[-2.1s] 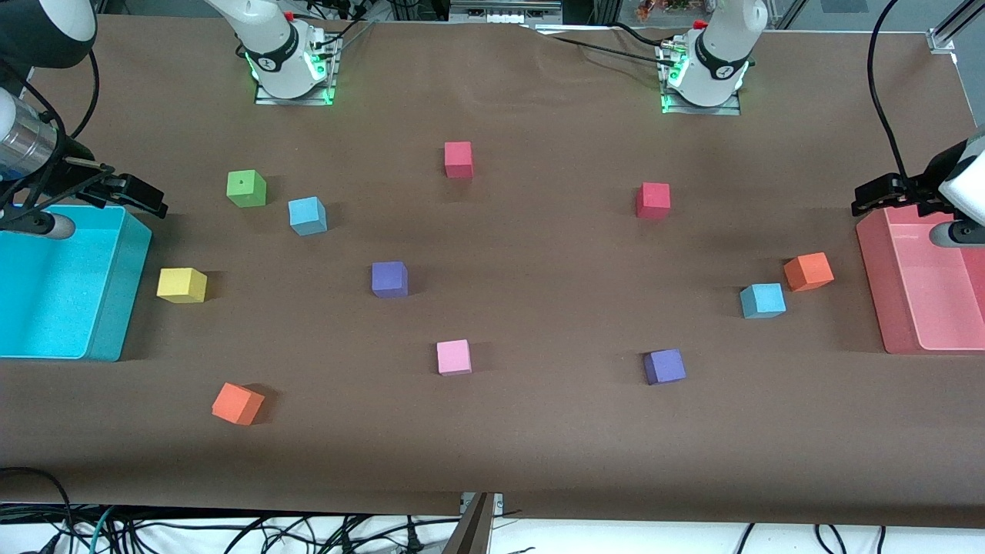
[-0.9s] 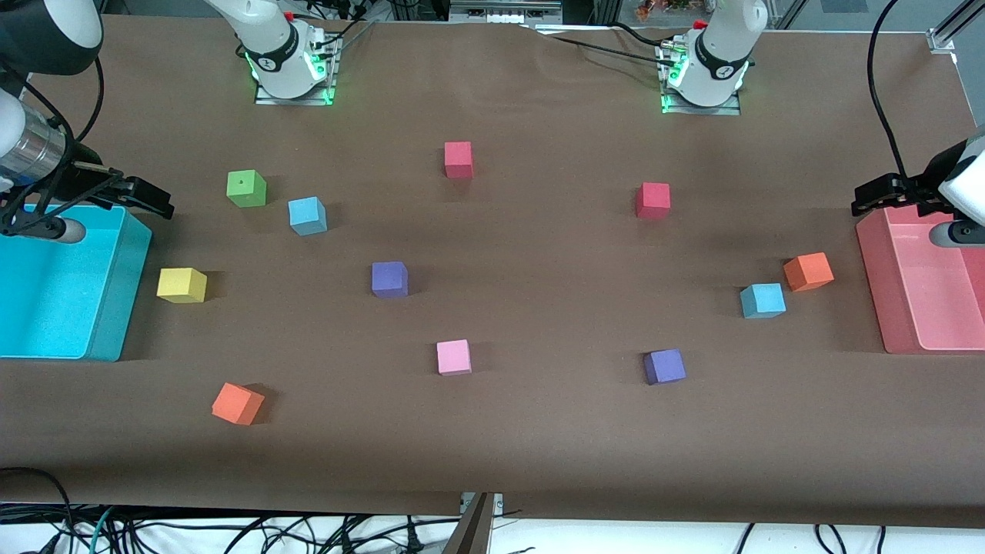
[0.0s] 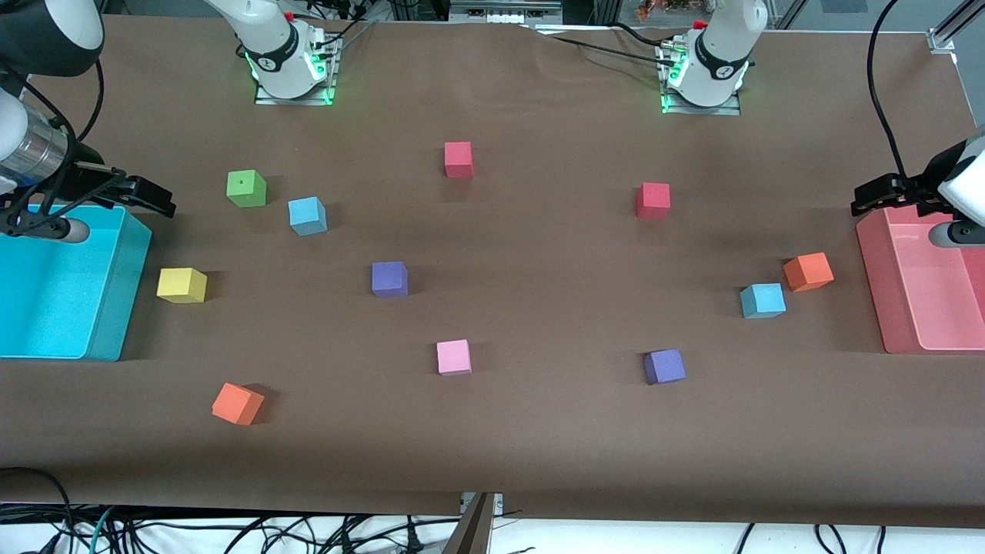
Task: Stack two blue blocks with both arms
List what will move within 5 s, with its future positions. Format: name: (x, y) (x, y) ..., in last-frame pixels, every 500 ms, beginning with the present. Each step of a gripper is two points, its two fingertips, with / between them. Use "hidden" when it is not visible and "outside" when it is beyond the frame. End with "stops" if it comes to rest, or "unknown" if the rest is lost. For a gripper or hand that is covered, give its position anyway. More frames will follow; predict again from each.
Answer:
light blue block: (308, 215) (308, 215) (308, 215) (308, 215) (308, 215) (306, 218) (303, 223) (339, 235) (396, 253) (450, 271) (458, 273)
robot's left gripper: (855, 210)/(916, 210) (855, 210)/(916, 210) (855, 210)/(916, 210) (855, 210)/(916, 210) (854, 211)/(915, 211) (854, 211)/(914, 211) (854, 211)/(914, 211) (853, 212)/(913, 212) (851, 215)/(911, 214) (851, 217)/(911, 217) (844, 227)/(902, 226)
robot's right gripper: (116, 204)/(171, 212) (154, 195)/(207, 194) (232, 210)/(277, 204) (274, 216)/(314, 208) (293, 220)/(331, 211) (304, 220)/(329, 213) (297, 222)/(321, 215) (307, 224)/(336, 220) (412, 247)/(440, 248) (439, 268)/(465, 268) (444, 268)/(471, 267)

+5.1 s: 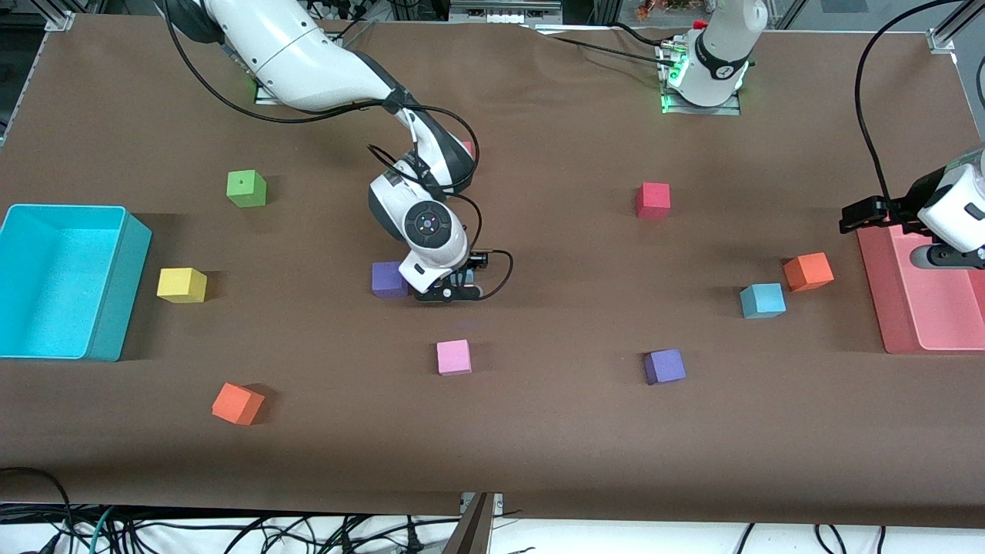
light blue block: (762, 300) (762, 300) (762, 300) (762, 300) (761, 300) (759, 301) (759, 297) (715, 278) (613, 256) (526, 241) (468, 239)
robot's left gripper: (844, 228)/(901, 228) (820, 254)/(873, 254) (783, 277)/(830, 277) (756, 296)/(799, 298) (745, 303)/(786, 305) (750, 306)/(774, 307) (755, 301)/(778, 302) (709, 281)/(735, 280) (598, 252)/(624, 247) (511, 236)/(536, 231) (465, 243)/(488, 237)
robot's right gripper: (444, 268)/(471, 267) (435, 269)/(476, 267) (412, 233)/(456, 217) (404, 237)/(441, 216) (419, 236)/(450, 207) (419, 250)/(445, 219) (424, 250)/(449, 220) (432, 262)/(454, 231) stops

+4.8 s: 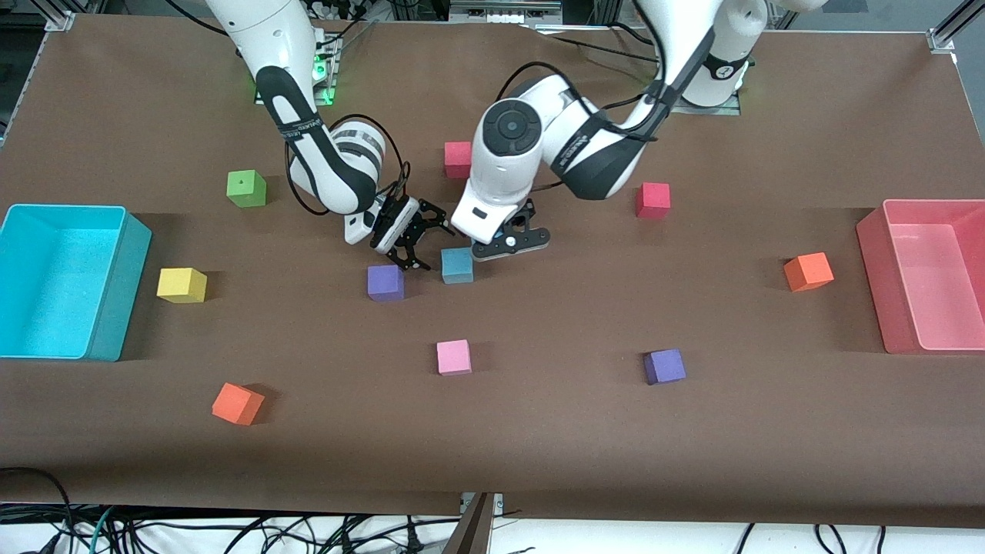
light blue block: (476, 232) (458, 247) stops
robot's left gripper: (476, 236)/(500, 231) (451, 250)/(474, 244) (443, 258)/(466, 253) (442, 257)/(464, 252) (436, 258)/(471, 249) (441, 263)/(483, 251) (502, 247)/(551, 235) (628, 238)/(685, 227) (801, 215)/(860, 208) (827, 207)/(887, 202) (826, 209)/(886, 205)
robot's right gripper: (431, 266)/(453, 235) (434, 264)/(455, 232) (434, 264)/(455, 232) (434, 264)/(455, 232) (434, 264)/(455, 232) (434, 264)/(455, 232) (426, 259)/(448, 228) (401, 239)/(425, 209) (401, 226)/(428, 200) (385, 224)/(405, 197) (318, 219)/(340, 189)

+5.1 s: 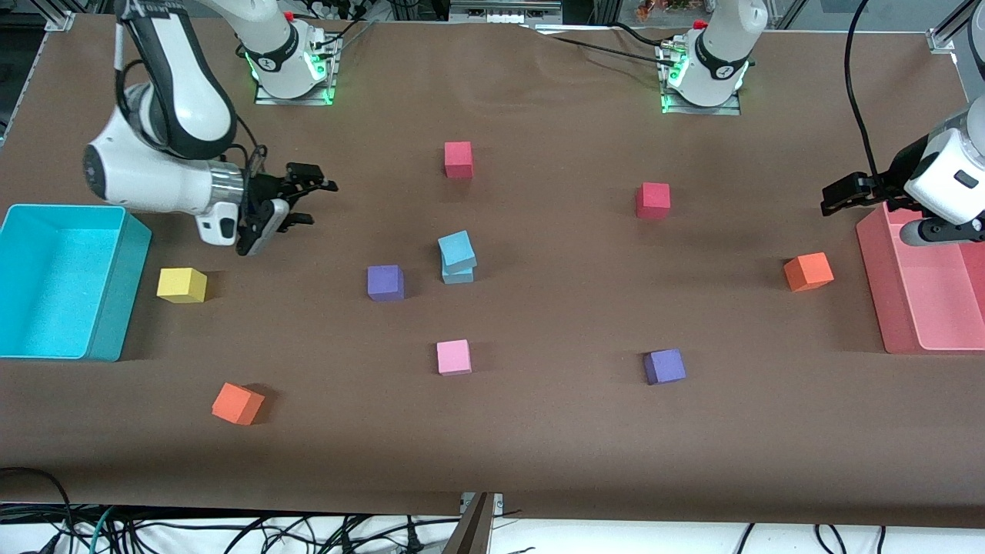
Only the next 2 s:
robot's left gripper: (825, 209)/(886, 205) (817, 202)/(877, 199) (811, 202)/(870, 199) stops
robot's right gripper: (310, 218)/(332, 188) (182, 225)/(226, 202) (137, 216)/(192, 208) (105, 207)/(162, 207) (94, 205)/(151, 206)

